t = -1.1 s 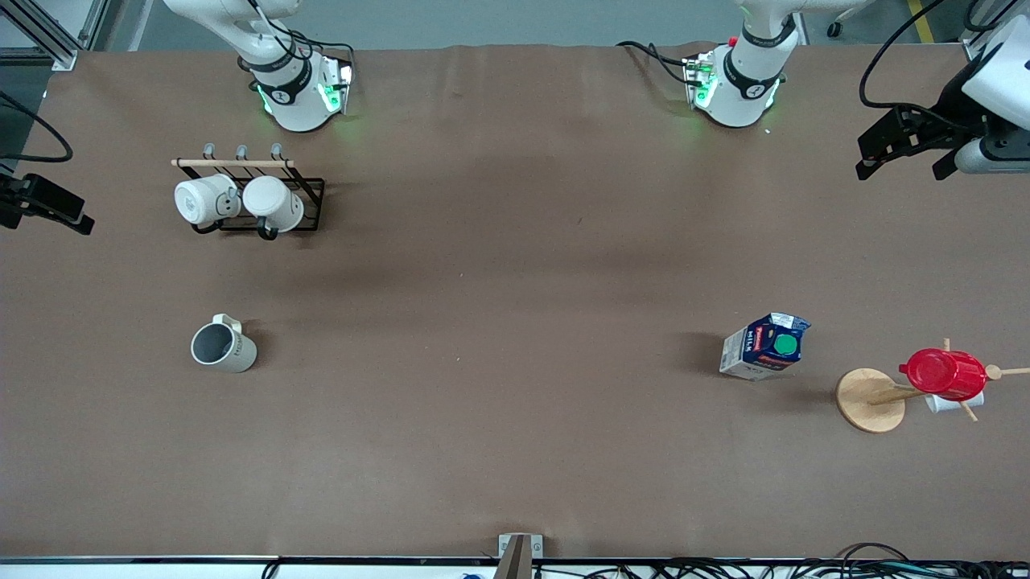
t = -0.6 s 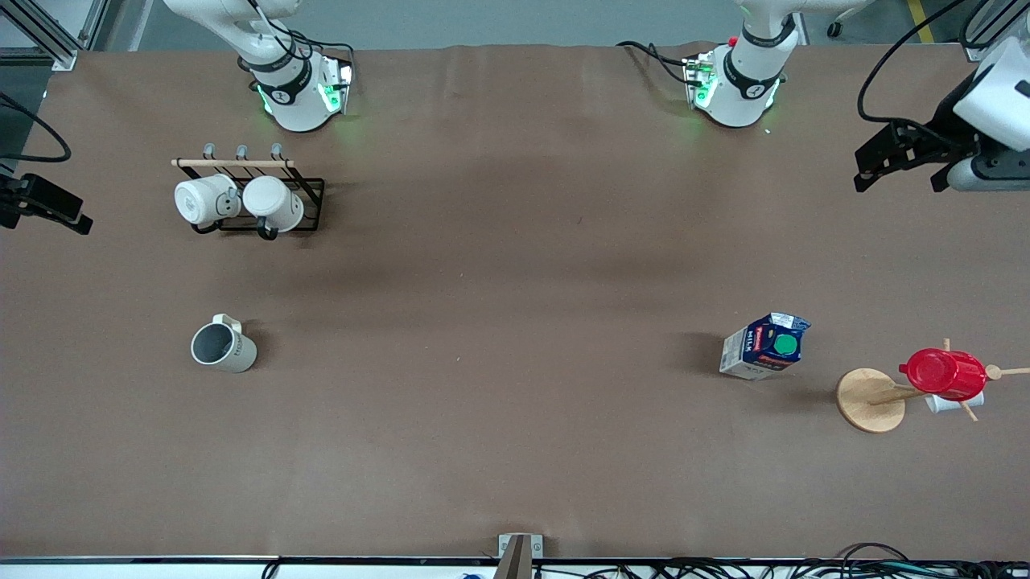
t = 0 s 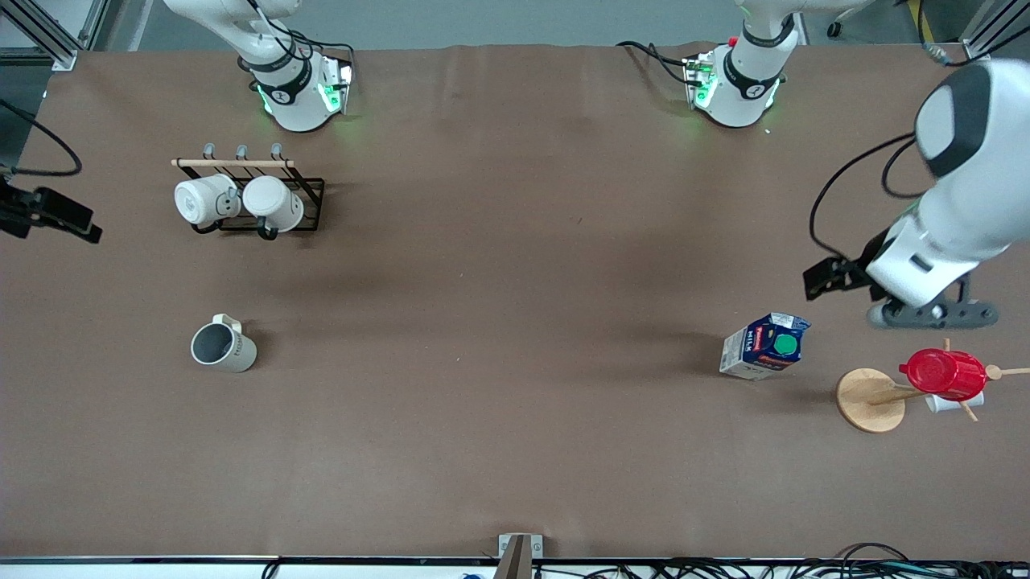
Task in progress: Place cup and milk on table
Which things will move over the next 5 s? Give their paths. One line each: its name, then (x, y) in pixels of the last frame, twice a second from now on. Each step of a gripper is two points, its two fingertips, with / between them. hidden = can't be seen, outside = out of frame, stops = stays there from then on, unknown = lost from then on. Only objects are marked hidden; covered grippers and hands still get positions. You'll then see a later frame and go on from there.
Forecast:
grey mug: (224, 344) (224, 344) (224, 344) (224, 344) (225, 343) (256, 329) (361, 311) (443, 314) (477, 312) stops
blue and white milk carton: (763, 346) (763, 346) (763, 346) (763, 347) (764, 352) (770, 361) (755, 362) (752, 362) (735, 359) (679, 347) (625, 332)
robot's left gripper: (810, 295)/(869, 296) (777, 337)/(830, 341) (764, 336)/(813, 341) (762, 336)/(796, 340) (770, 342)/(790, 345) (779, 349)/(801, 351) (763, 349)/(785, 350) (761, 349)/(783, 350) (751, 348)/(773, 349) (684, 333)/(706, 332) (602, 311)/(623, 308)
robot's right gripper: (32, 233)/(97, 238) (99, 339)/(154, 335) (155, 354)/(202, 343) (178, 358)/(221, 345) (200, 354)/(216, 349) (224, 337)/(226, 336) (342, 311)/(344, 311) (433, 310)/(435, 310) (462, 309)/(463, 310) (465, 308)/(468, 308) (456, 307)/(477, 309)

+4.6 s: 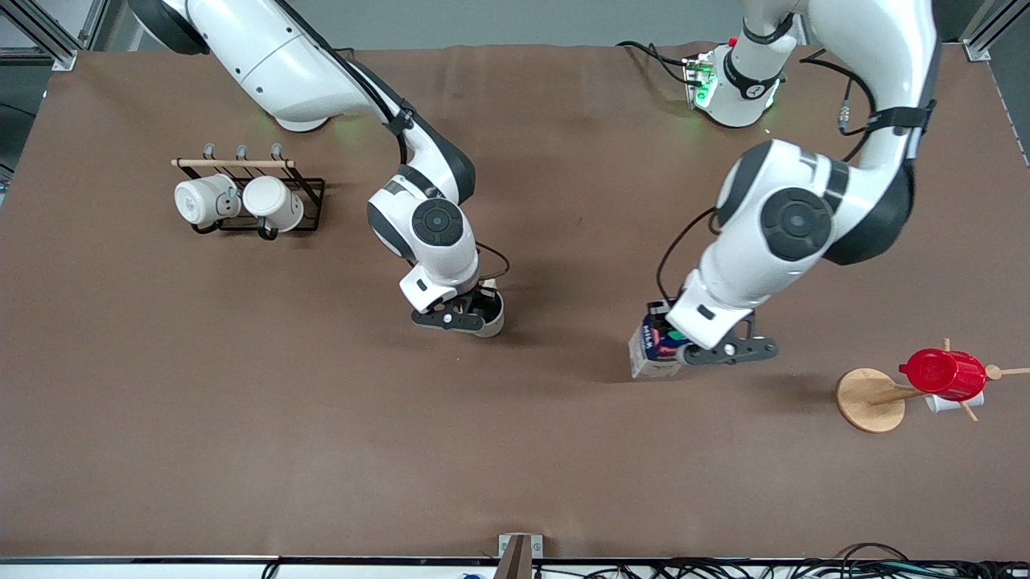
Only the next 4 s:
blue and white milk carton: (660, 343) (612, 328) (565, 314) (526, 302) stops
robot's left gripper: (664, 328)/(685, 326) (581, 304)/(600, 300) (538, 294)/(557, 291) (519, 286)/(539, 284) (507, 292)/(553, 286) (623, 320)/(679, 306) (784, 289)/(850, 275) (845, 230)/(918, 224) (853, 174)/(924, 171)
robot's right gripper: (463, 307)/(470, 308) (453, 310)/(481, 314) (366, 314)/(416, 324) (206, 294)/(264, 308) (65, 232)/(126, 247) (17, 213)/(81, 222) (18, 213)/(82, 221) (9, 198)/(77, 205) (8, 197)/(75, 205)

